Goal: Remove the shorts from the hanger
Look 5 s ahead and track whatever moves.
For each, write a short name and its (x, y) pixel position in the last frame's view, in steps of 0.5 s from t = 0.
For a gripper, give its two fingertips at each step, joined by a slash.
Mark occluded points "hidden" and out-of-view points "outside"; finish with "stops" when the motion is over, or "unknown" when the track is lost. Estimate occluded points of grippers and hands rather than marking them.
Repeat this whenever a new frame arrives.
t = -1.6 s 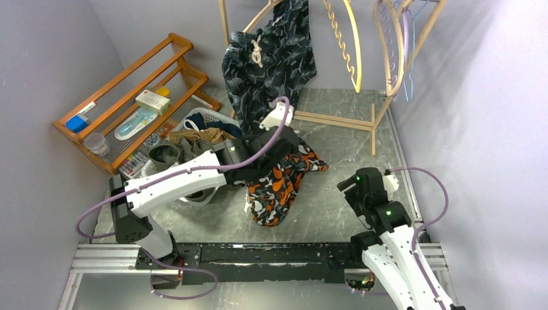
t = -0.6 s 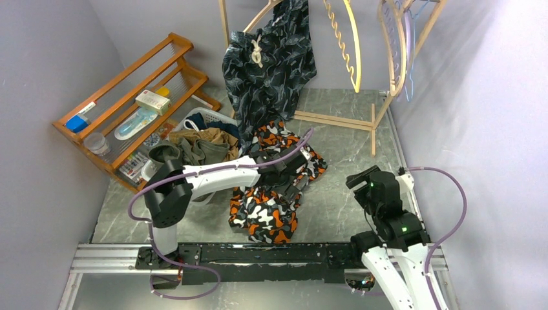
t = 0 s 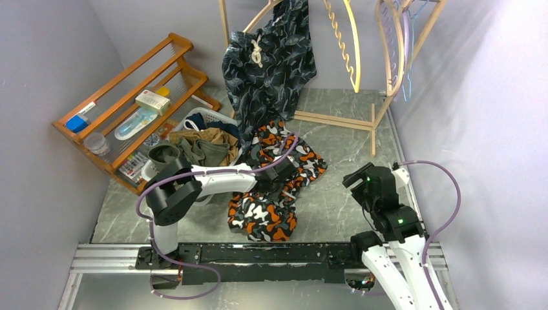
orange camouflage shorts: (272, 182) (259, 166) (245, 151) (209, 131) (190, 135) (195, 154) stops
robot's left gripper: (270, 196)/(274, 198) (252, 153)/(253, 153) (237, 126)/(238, 126) (165, 86)/(167, 86) (131, 81)/(133, 81) (184, 128)/(186, 128) (211, 157)/(212, 156) (203, 155)/(216, 151) (183, 143)/(206, 137) (185, 75)/(213, 73) (222, 51)/(245, 57)
robot's right gripper: (346, 177)/(360, 192) (346, 171)/(361, 185) (345, 169)/(360, 183) (337, 171)/(351, 186) (333, 175)/(347, 189) (330, 175)/(344, 190) (328, 177)/(342, 191) (326, 174)/(342, 186) (321, 170)/(337, 179) (319, 170)/(335, 179) (319, 176)/(335, 186)

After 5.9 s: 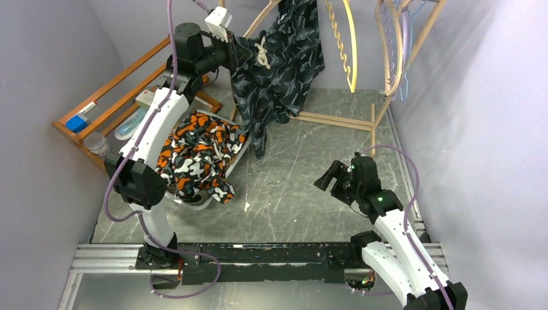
dark patterned shorts: (277, 67) (285, 66) (286, 68) (281, 73) (280, 95) (279, 116) (286, 139) (290, 153) (292, 160) (296, 163) (298, 164)
beige hanger: (275, 13) (284, 14) (286, 15) (284, 18) (286, 48) (287, 78) (301, 122) (316, 158) (325, 169) (329, 172) (331, 172)
robot's left gripper: (254, 53)/(255, 54) (269, 55)/(271, 56) (268, 57)/(270, 58) (263, 57)/(265, 58) (255, 54)/(257, 55) (255, 92)/(257, 93) (273, 159)/(274, 160) (290, 193)/(291, 195) (295, 203)/(297, 205) (298, 194)/(309, 208) (302, 205)/(304, 207)
robot's right gripper: (315, 183)/(332, 192) (316, 185)/(332, 194) (315, 187)/(332, 197) (315, 188)/(331, 198) (314, 189)/(330, 199) (315, 189)/(331, 199) (323, 159)/(338, 167) (312, 158)/(319, 167) (311, 166)/(311, 168) (319, 172)/(321, 174) (322, 172)/(323, 174)

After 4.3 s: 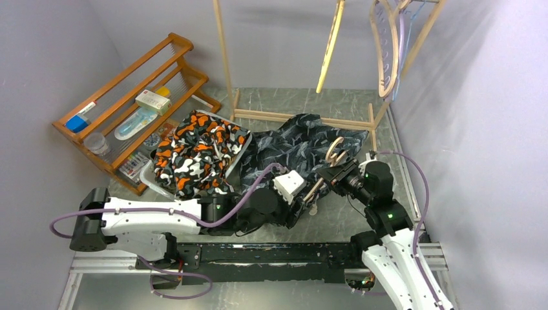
dark patterned shorts: (295, 163) (297, 164) (300, 164) (300, 168) (300, 173) (300, 174) stops
beige hanger: (329, 172) (330, 172) (332, 172) (330, 174) (327, 177) (326, 179) (323, 176) (314, 174) (303, 171) (296, 167) (296, 171)
robot's left gripper: (294, 193)/(307, 207) (300, 204)/(304, 208) (300, 205)/(304, 208) (297, 208)/(297, 209) (285, 231)/(286, 232) (277, 217)/(291, 227) (284, 207)/(302, 222) (291, 202)/(300, 210) (280, 203)/(281, 203) (271, 195)/(272, 195) (274, 202)/(275, 203)
robot's right gripper: (318, 170)/(319, 172) (321, 172)/(322, 174) (322, 172)/(324, 174) (325, 173)/(326, 175) (322, 171)/(324, 173) (319, 174)/(321, 176) (315, 170)/(317, 173) (311, 167)/(312, 169) (308, 161)/(314, 170) (315, 165)/(326, 174) (313, 164)/(320, 169)

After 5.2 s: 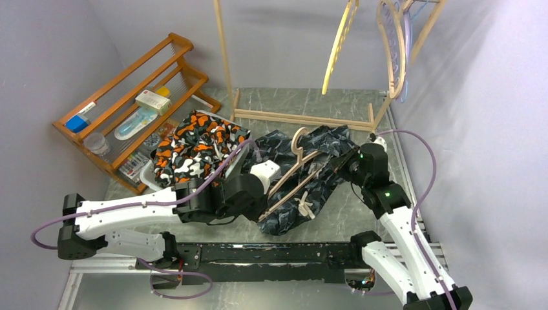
beige hanger: (295, 175) (273, 170) (269, 161) (277, 156) (284, 155) (285, 153) (283, 153) (278, 155) (271, 154) (263, 116) (272, 78)
robot's left gripper: (267, 205)/(268, 206) (243, 203)/(244, 203) (239, 196)/(240, 196) (256, 191)/(257, 191) (262, 190)/(263, 191) (257, 191)/(266, 196) (247, 198)/(257, 203) (251, 196)/(260, 200) (250, 196)/(251, 196) (241, 167)/(242, 168) (242, 119)/(243, 120)
robot's right gripper: (332, 161)/(333, 161) (337, 176)/(337, 176) (317, 171)/(327, 177) (294, 155)/(298, 163) (264, 161)/(268, 169) (263, 156)/(264, 158) (262, 155)/(263, 157) (260, 158)/(261, 160) (259, 156)/(261, 164) (291, 159)/(296, 166) (323, 169)/(329, 180)

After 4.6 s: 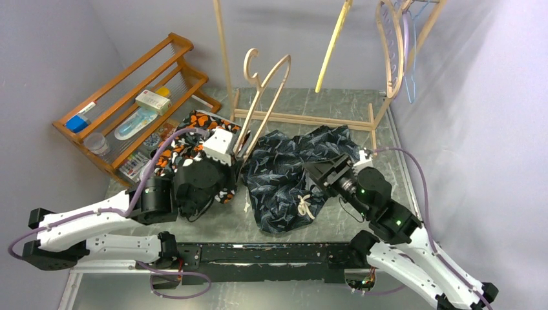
beige hanger: (261, 105) (276, 68) (289, 35) (292, 17) (294, 13) (295, 15) (289, 18) (292, 26) (287, 26) stops
robot's left gripper: (241, 157)/(243, 158) (253, 116)/(255, 116) (265, 89)/(267, 90) (272, 74)/(273, 74) (279, 76)/(280, 76) (280, 74)/(291, 78) (260, 84)/(286, 92) (242, 105)/(268, 111) (250, 172)/(270, 178) (292, 181)/(308, 195) (302, 184)/(317, 200)
robot's right gripper: (304, 163)/(310, 173) (324, 170)/(331, 182) (324, 170)/(331, 183) (321, 171)/(329, 184) (321, 172)/(329, 185) (322, 172)/(330, 185) (322, 171)/(332, 184) (319, 172)/(334, 185) (325, 178)/(344, 196) (346, 183)/(362, 207) (356, 183)/(365, 208)

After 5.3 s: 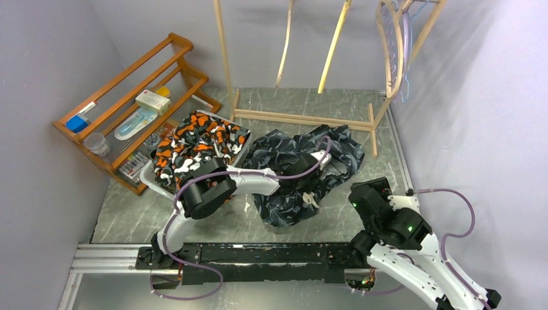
dark patterned shorts: (299, 171) (279, 168) (251, 161) (219, 147) (197, 140) (197, 160) (200, 163) stops
robot's left gripper: (309, 183)/(313, 187) (273, 173)/(274, 174) (230, 128)/(232, 128) (177, 75)/(179, 75) (143, 81)/(145, 81) (175, 144)/(177, 144) (199, 160)/(204, 159) (167, 141)/(193, 134) (153, 142)/(180, 132) (140, 149)/(167, 134) (137, 153)/(164, 137)
robot's right gripper: (356, 184)/(365, 209) (355, 186)/(364, 211) (350, 186)/(359, 210) (344, 186)/(354, 210) (337, 185)/(349, 209) (334, 186)/(347, 208) (329, 186)/(343, 207) (320, 182)/(340, 197) (313, 176)/(337, 184) (318, 155)/(342, 159) (320, 143)/(345, 147)

